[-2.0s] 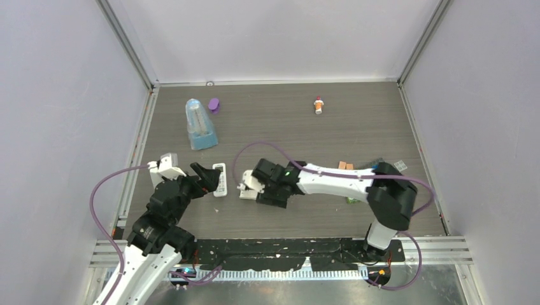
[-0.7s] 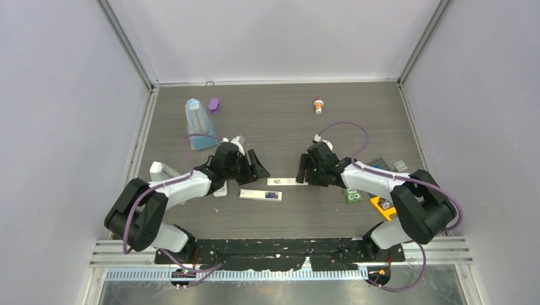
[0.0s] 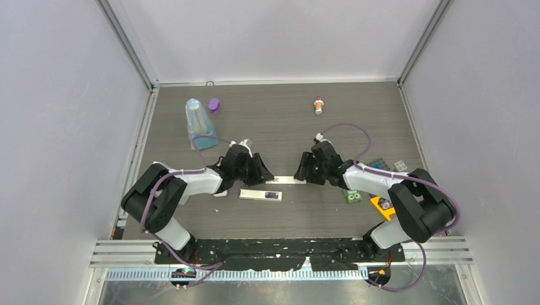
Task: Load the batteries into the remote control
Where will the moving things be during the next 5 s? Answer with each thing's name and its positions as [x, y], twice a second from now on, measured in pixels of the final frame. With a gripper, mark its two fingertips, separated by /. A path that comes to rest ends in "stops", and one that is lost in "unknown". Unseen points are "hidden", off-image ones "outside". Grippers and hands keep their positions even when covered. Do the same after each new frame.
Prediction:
long white battery cover: [286, 179] [286, 179] [288, 181] [291, 184] stops
robot's left gripper: [267, 180]/[274, 177] [267, 179]/[271, 177] [270, 171]/[273, 170] [270, 175]/[274, 174] [260, 187]/[265, 186] [240, 180]/[252, 178] [232, 178]/[246, 175] [231, 177]/[244, 174] [230, 177]/[244, 174] [235, 180]/[249, 177] [253, 171]/[268, 169]
robot's right gripper: [295, 178]/[306, 180] [296, 178]/[306, 180] [298, 184]/[308, 186] [292, 191]/[302, 192] [284, 191]/[294, 191] [288, 184]/[299, 173] [292, 190]/[300, 177] [291, 194]/[296, 183] [292, 190]/[293, 186] [291, 189]/[300, 176] [305, 192]/[322, 192]

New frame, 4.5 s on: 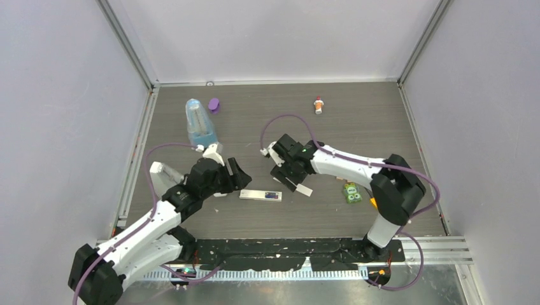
long white battery cover: [293, 185] [292, 184] [291, 184] [291, 184] [289, 184] [287, 184] [285, 191] [285, 194] [286, 194] [287, 194] [284, 187]
robot's left gripper: [235, 180]/[250, 177] [255, 170]/[270, 169] [267, 173]/[277, 171] [273, 171]/[281, 170] [273, 173]/[279, 172] [273, 175]/[278, 174] [268, 185]/[272, 184] [267, 187]/[270, 186] [269, 190]/[271, 189] [270, 189]/[270, 189] [267, 180]/[268, 180]
robot's right gripper: [291, 187]/[301, 174] [304, 193]/[321, 194] [302, 190]/[313, 195] [299, 187]/[310, 192] [299, 189]/[309, 192] [297, 191]/[306, 194] [294, 194]/[303, 196] [290, 195]/[300, 197] [287, 191]/[296, 194] [286, 190]/[296, 193] [288, 180]/[302, 182]

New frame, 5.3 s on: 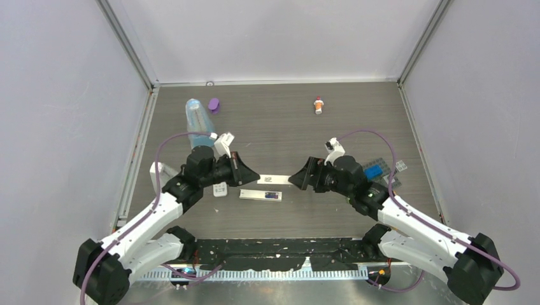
long white battery cover: [278, 179] [273, 179] [272, 178] [271, 177] [270, 177] [270, 178] [271, 180] [267, 184] [262, 188] stops
robot's left gripper: [258, 175]/[259, 175] [250, 174]/[251, 174] [249, 173]/[249, 173] [246, 172]/[246, 172] [245, 172]/[245, 172] [245, 173]/[245, 173] [240, 173]/[246, 172] [226, 190]/[239, 185] [228, 196]/[237, 191] [229, 193]/[238, 188] [231, 191]/[239, 187]
robot's right gripper: [290, 180]/[305, 180] [285, 176]/[298, 174] [282, 181]/[289, 178] [282, 180]/[286, 178] [283, 180]/[285, 178] [282, 180]/[286, 178] [284, 177]/[284, 177] [274, 193]/[275, 193] [268, 192]/[269, 192] stops

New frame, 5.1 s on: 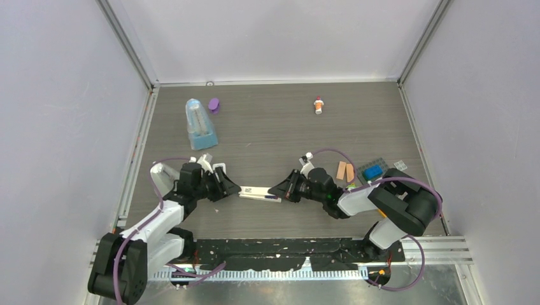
robot's left gripper: [232, 192]/[239, 188] [233, 192]/[240, 189] [234, 193]/[240, 189] [235, 194]/[241, 190] [236, 193]/[242, 190] [239, 193]/[245, 191] [242, 191]/[247, 190] [243, 190]/[249, 189] stops
robot's right gripper: [269, 191]/[270, 192] [270, 194]/[271, 194] [272, 194]/[273, 195] [273, 194]/[274, 194] [273, 194]/[274, 194] [274, 194]/[274, 195] [274, 193]/[279, 196] [283, 199]/[291, 203] [284, 200]/[293, 204] [283, 199]/[286, 200] [282, 200]/[284, 201]

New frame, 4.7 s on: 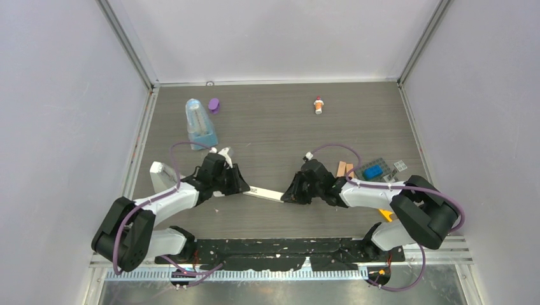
slim white remote control: [264, 194] [265, 191] [265, 190] [268, 191] [268, 191] [268, 191] [267, 189] [256, 185] [243, 181] [238, 180] [238, 180]
long white battery cover: [264, 194] [265, 191] [265, 190] [268, 191] [268, 191] [268, 191] [267, 189] [256, 185] [243, 181] [238, 180] [238, 180]
robot's left gripper: [244, 189]/[249, 189] [246, 186]/[250, 185] [248, 182]/[251, 181] [247, 189]/[252, 188] [236, 179]/[249, 178] [212, 178]/[230, 175] [203, 179]/[223, 175] [199, 177]/[219, 173] [195, 181]/[219, 176] [180, 184]/[205, 179] [160, 188]/[185, 185]
robot's right gripper: [282, 199]/[284, 200] [281, 200]/[283, 201] [280, 199]/[283, 200] [283, 195]/[294, 197] [278, 185]/[296, 181] [271, 201]/[281, 184] [274, 195]/[277, 189] [251, 186]/[257, 183] [238, 186]/[248, 185] [238, 178]/[259, 178] [323, 145]/[348, 149]

